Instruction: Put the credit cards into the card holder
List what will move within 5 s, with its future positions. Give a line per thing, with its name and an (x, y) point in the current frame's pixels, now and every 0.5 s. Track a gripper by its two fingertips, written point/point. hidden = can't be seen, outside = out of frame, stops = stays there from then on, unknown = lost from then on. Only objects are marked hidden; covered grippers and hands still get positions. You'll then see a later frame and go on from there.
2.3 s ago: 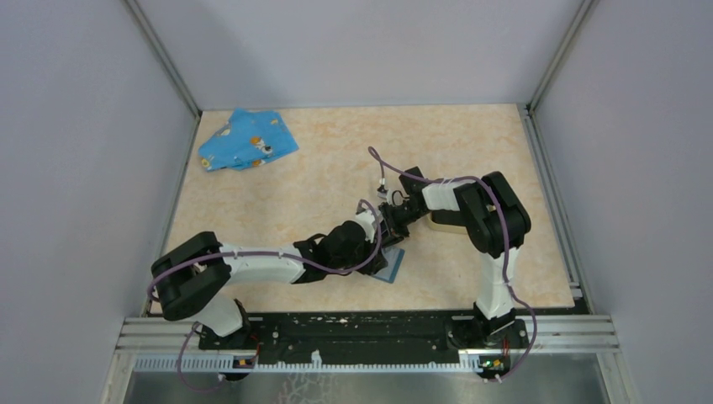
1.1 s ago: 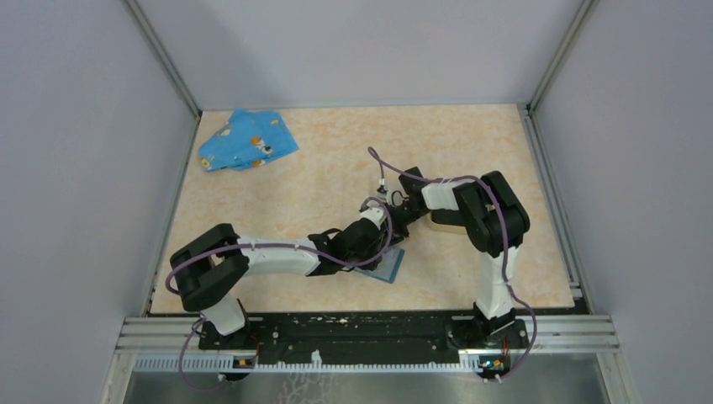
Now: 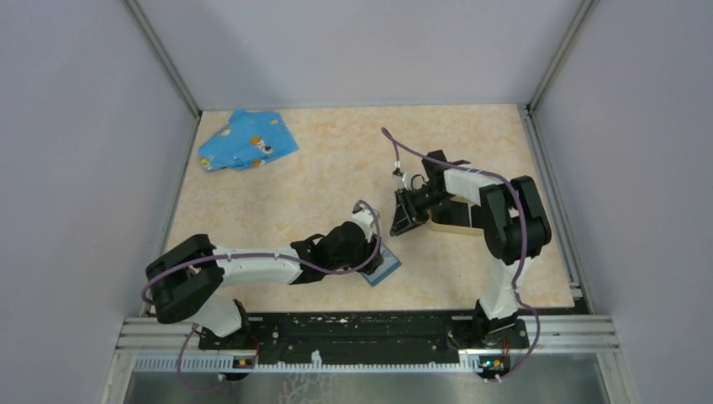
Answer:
blue card holder: (371, 257) (370, 254) (370, 254) (371, 254) (373, 254) (377, 253) (383, 249) stops
robot's left gripper: (369, 252)/(382, 259) (360, 239)/(378, 248) (335, 232)/(347, 234) (340, 244)/(352, 246) (347, 255)/(357, 255) (364, 268)/(373, 269) (380, 258)/(388, 261) (350, 246)/(367, 253) (355, 247)/(366, 248) (360, 247)/(372, 249) (362, 245)/(372, 246)
robot's right gripper: (390, 235)/(394, 234) (397, 211)/(399, 203) (396, 265)/(392, 245) (391, 277)/(384, 259) (392, 279)/(384, 262) (393, 284)/(387, 271) (401, 277)/(397, 269) (399, 271)/(397, 266) stops

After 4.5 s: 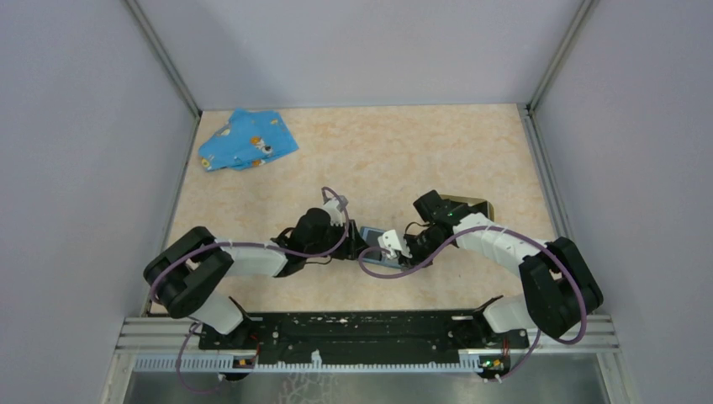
robot's left gripper: (359, 247)/(372, 249) (362, 244)/(372, 246) (364, 250)/(376, 252) (366, 251)/(377, 252) (365, 251)/(376, 252) (364, 251)/(375, 253) (362, 250)/(375, 251) (359, 248)/(373, 249) (365, 249)/(375, 251) (374, 251)/(381, 252) (381, 254)/(387, 254)
robot's right gripper: (401, 270)/(399, 265) (401, 270)/(400, 266) (401, 270)/(400, 266) (401, 270)/(400, 266) (389, 243)/(389, 243) (381, 241)/(381, 240) (385, 243)/(385, 243) (385, 243)/(385, 243) (385, 243)/(385, 243) (387, 237)/(390, 232) (381, 239)/(394, 232)

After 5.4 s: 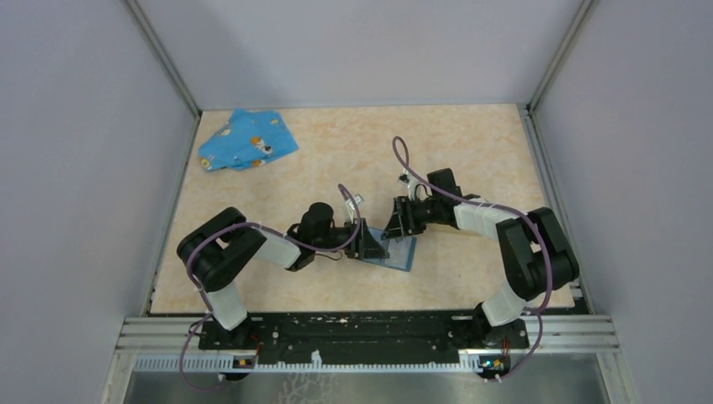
robot's left gripper: (382, 254)/(389, 255) (380, 253)/(387, 254) (374, 244)/(382, 247) (393, 256)/(399, 259) (392, 252)/(400, 255) (384, 248)/(392, 250) (381, 250)/(386, 251) (371, 250)/(376, 251) stops
robot's right gripper: (382, 237)/(391, 235) (386, 238)/(393, 237) (386, 239)/(395, 238) (386, 240)/(394, 239) (386, 240)/(394, 239) (390, 235)/(402, 231) (426, 209)/(438, 204) (443, 209)/(456, 209) (439, 210)/(447, 211) (437, 211)/(441, 212) (451, 209)/(451, 209)

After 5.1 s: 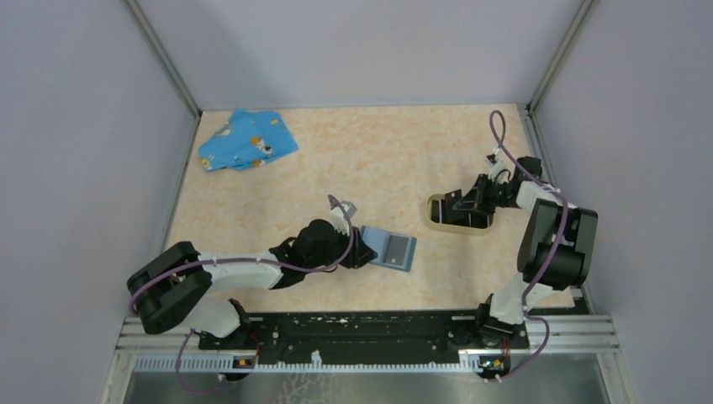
black credit card: (452, 205) (448, 201) (435, 204) (420, 208) (405, 212) (398, 219) (391, 225) (385, 236) (385, 239) (385, 243) (383, 248)
robot's left gripper: (371, 251)/(377, 254) (374, 248)/(386, 256) (389, 236)/(396, 239) (410, 223)/(417, 221) (368, 236)/(375, 242) (372, 231)/(379, 233) (387, 218)/(387, 218) (383, 226)/(383, 226) (381, 228)/(383, 229) (379, 234)/(380, 239) (378, 242)/(378, 243)
robot's right gripper: (454, 208)/(454, 208) (449, 204)/(449, 204) (447, 202)/(447, 202) (433, 203)/(433, 203) (405, 216)/(405, 216) (393, 225)/(393, 225) (389, 230)/(389, 230) (389, 237)/(390, 235) (383, 245)/(383, 245) (383, 253)/(383, 253) (383, 253)/(383, 253)

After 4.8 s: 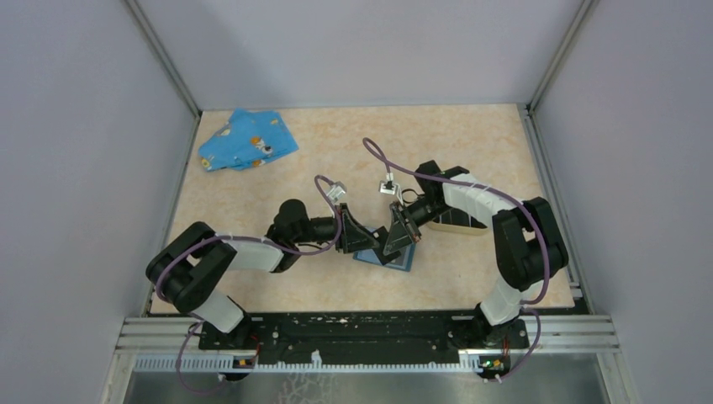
black credit card: (384, 246) (381, 251) (373, 257) (375, 247) stops
robot's left gripper: (378, 239)/(379, 243) (377, 244)/(377, 244) (365, 257)/(365, 257) (372, 245)/(372, 245) stops
robot's right gripper: (383, 253)/(383, 253) (383, 255)/(383, 252) (395, 251)/(394, 225) (418, 273)/(416, 268) (413, 268)/(411, 265) stops

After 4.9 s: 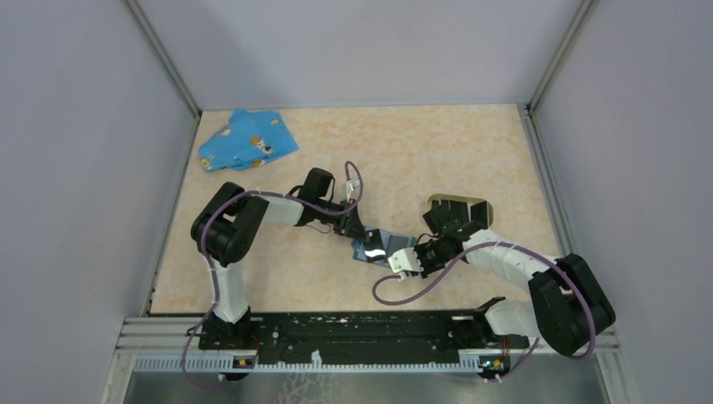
robot's right gripper: (416, 267)/(415, 265) (415, 265)/(414, 262) (414, 264)/(413, 262) (413, 261)/(412, 258) (412, 255)/(411, 253) (410, 250)/(409, 248) (408, 249)/(407, 247) (408, 249)/(407, 246) (402, 251)/(401, 247) (361, 260)/(361, 260) (369, 255)/(369, 255)

